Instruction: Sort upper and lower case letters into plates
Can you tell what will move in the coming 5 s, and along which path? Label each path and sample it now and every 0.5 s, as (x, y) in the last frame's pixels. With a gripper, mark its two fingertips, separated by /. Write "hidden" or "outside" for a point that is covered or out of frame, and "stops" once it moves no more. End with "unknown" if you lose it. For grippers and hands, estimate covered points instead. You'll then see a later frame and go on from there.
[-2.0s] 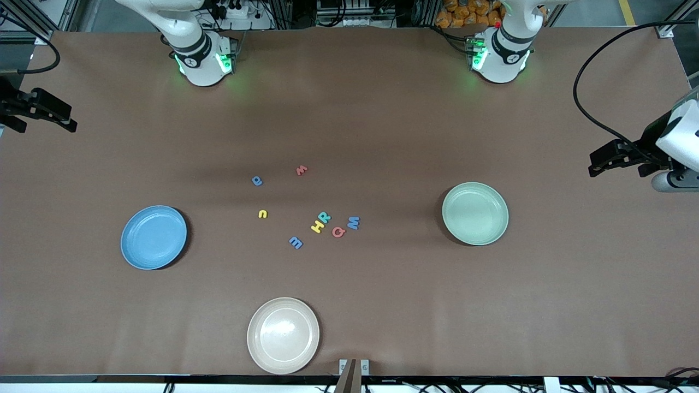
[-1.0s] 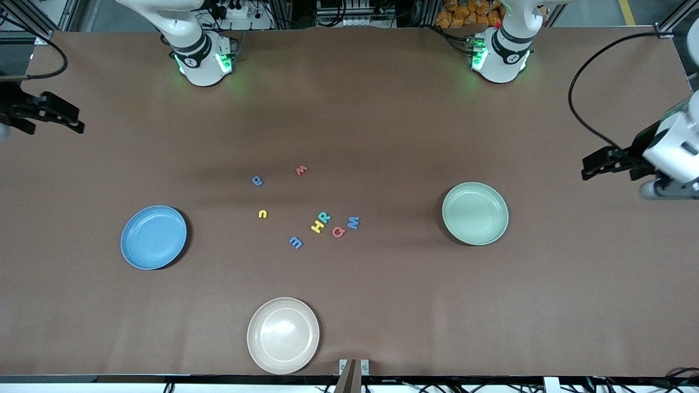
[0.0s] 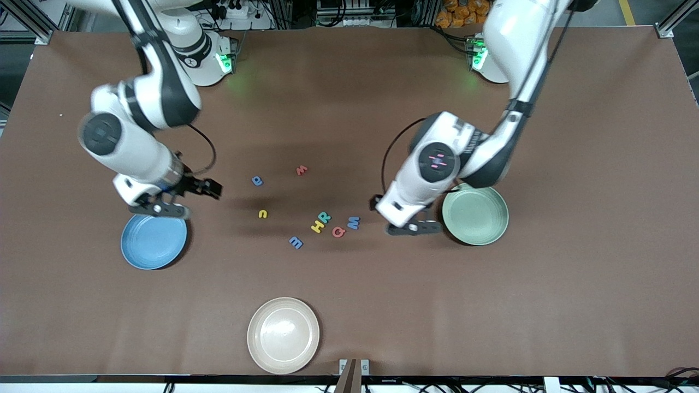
yellow lowercase u: (263, 214) hidden hidden (263, 214) (263, 214) (248, 220) (193, 221) (160, 224) stops
robot's left gripper: (379, 211)/(411, 210) (348, 205)/(378, 211) (341, 222)/(367, 234) (340, 223)/(365, 236) (338, 222)/(363, 234) (345, 221)/(364, 231) (350, 225)/(359, 230) (359, 228)/(369, 233) (434, 234)/(444, 241) (466, 212)/(476, 218) (445, 206)/(470, 222)
robot's right gripper: (185, 193)/(217, 196) (232, 215)/(261, 218) (242, 215)/(269, 217) (250, 211)/(276, 214) (257, 211)/(276, 213) (250, 218)/(257, 219) (187, 219)/(195, 220) (147, 216)/(157, 218) (137, 212)/(167, 217) (138, 211)/(169, 216) (154, 212)/(186, 214)

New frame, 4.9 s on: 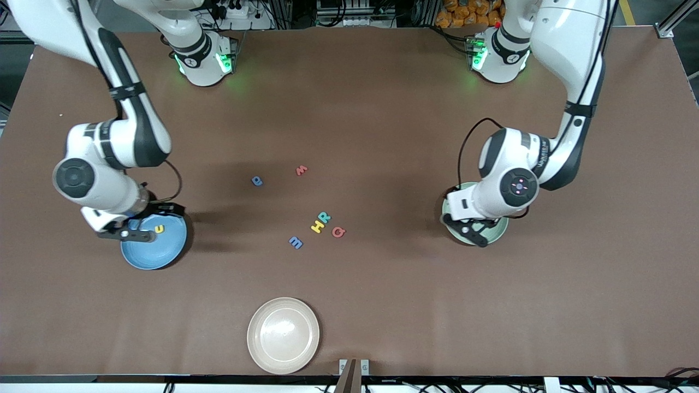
robot's left gripper: (452, 204)/(476, 219) (382, 226)/(409, 245) (334, 231)/(363, 242) (340, 237)/(364, 254) (328, 226)/(349, 246) (334, 226)/(353, 245) (332, 224)/(350, 244) (330, 226)/(346, 243) (329, 228)/(342, 242) stops
robot's right gripper: (147, 212)/(178, 215) (170, 212)/(201, 213) (179, 212)/(209, 213) (179, 213)/(209, 214) (179, 213)/(210, 214) (179, 213)/(210, 214) (179, 213)/(210, 214) (192, 213)/(222, 213) (215, 222)/(245, 222) (202, 234)/(233, 229) (202, 234)/(233, 229)

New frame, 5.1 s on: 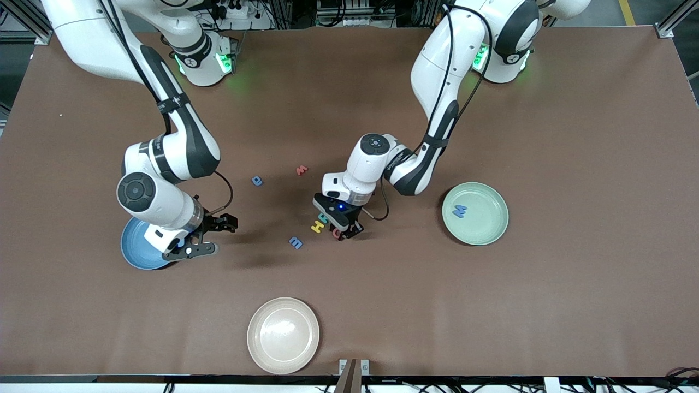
red uppercase Q: (339, 231) (339, 231) (358, 241) hidden hidden hidden hidden (484, 205) stops
robot's left gripper: (331, 231)/(339, 239) (332, 232)/(339, 239) (346, 237)/(354, 245) (405, 242)/(413, 251) (473, 210)/(481, 220) (459, 195)/(477, 217) (406, 211)/(428, 233) (365, 215)/(389, 234) (322, 210)/(346, 228) (312, 208)/(335, 224) (314, 216)/(333, 230)
robot's right gripper: (202, 235)/(232, 229) (201, 236)/(232, 230) (203, 237)/(234, 231) (232, 238)/(261, 229) (264, 250)/(291, 238) (275, 250)/(301, 237) (284, 246)/(309, 232) (286, 251)/(298, 244) (262, 264)/(270, 260) (174, 259)/(183, 257) (148, 242)/(160, 242)

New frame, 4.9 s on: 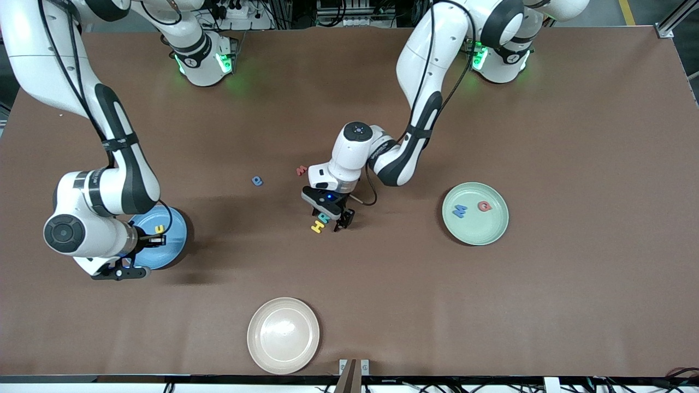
teal uppercase R: (323, 217) (323, 217) (323, 217) (324, 218) (329, 222) hidden hidden hidden hidden (471, 200) (471, 200)
robot's left gripper: (314, 215)/(334, 230) (313, 218)/(328, 230) (314, 218)/(330, 229) (316, 219)/(328, 227) (320, 221)/(329, 228) (346, 227)/(356, 233) (418, 238)/(426, 247) (457, 204)/(465, 212) (457, 191)/(475, 208) (410, 200)/(433, 219) (346, 221)/(371, 237)
robot's right gripper: (150, 243)/(160, 243) (142, 241)/(171, 241) (166, 228)/(196, 227) (202, 208)/(230, 203) (218, 200)/(246, 193) (228, 194)/(255, 186) (238, 186)/(264, 175) (246, 182)/(271, 170) (248, 184)/(272, 172) (250, 185)/(267, 176) (244, 189)/(253, 185)

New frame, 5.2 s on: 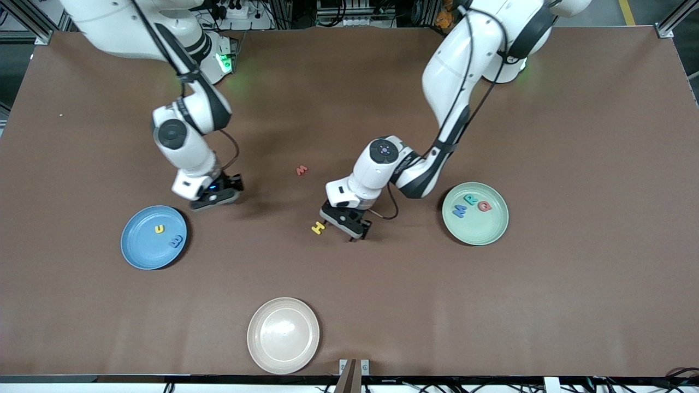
yellow uppercase H: (318, 227) (318, 227) (318, 227) (318, 227) (318, 227) (318, 227) (318, 227) (319, 226) (329, 230) (390, 242) hidden
robot's left gripper: (326, 224)/(350, 239) (311, 223)/(334, 237) (311, 226)/(327, 236) (309, 229)/(323, 239) (307, 228)/(322, 237) (309, 228)/(320, 234) (310, 228)/(319, 233) (311, 228)/(320, 233) (317, 226)/(327, 231) (377, 242)/(386, 248) (458, 225)/(468, 233)
robot's right gripper: (225, 200)/(234, 197) (167, 213)/(178, 211) (139, 218)/(160, 213) (147, 219)/(177, 211) (170, 216)/(199, 210) (193, 211)/(222, 209) (200, 209)/(229, 208) (212, 207)/(241, 205) (219, 209)/(248, 206) (247, 199)/(276, 192) (282, 169)/(310, 166)

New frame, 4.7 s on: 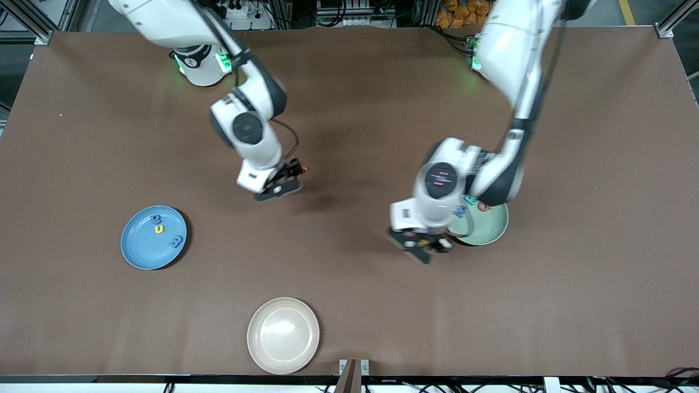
yellow uppercase H: (427, 248) hidden hidden hidden (474, 204) stops
red lowercase w: (301, 170) (301, 170) hidden hidden (301, 170) (301, 170) (265, 187) (217, 209) (170, 231) (163, 236) (164, 237)
robot's left gripper: (417, 241)/(426, 248) (464, 212)/(473, 219) (463, 212)/(489, 231) (494, 229)/(526, 246) (513, 228)/(551, 239) (577, 182)/(621, 188) (576, 166)/(621, 168) (582, 151)/(627, 153) (573, 149)/(618, 152) (578, 150)/(623, 152) (579, 151)/(624, 154)
robot's right gripper: (266, 188)/(294, 178) (285, 164)/(312, 169) (291, 166)/(310, 182) (291, 159)/(310, 175) (292, 157)/(310, 173) (296, 161)/(310, 172) (299, 170)/(304, 174) (245, 205)/(252, 210) (168, 227)/(175, 230) (146, 226)/(166, 231) (113, 190)/(150, 192)

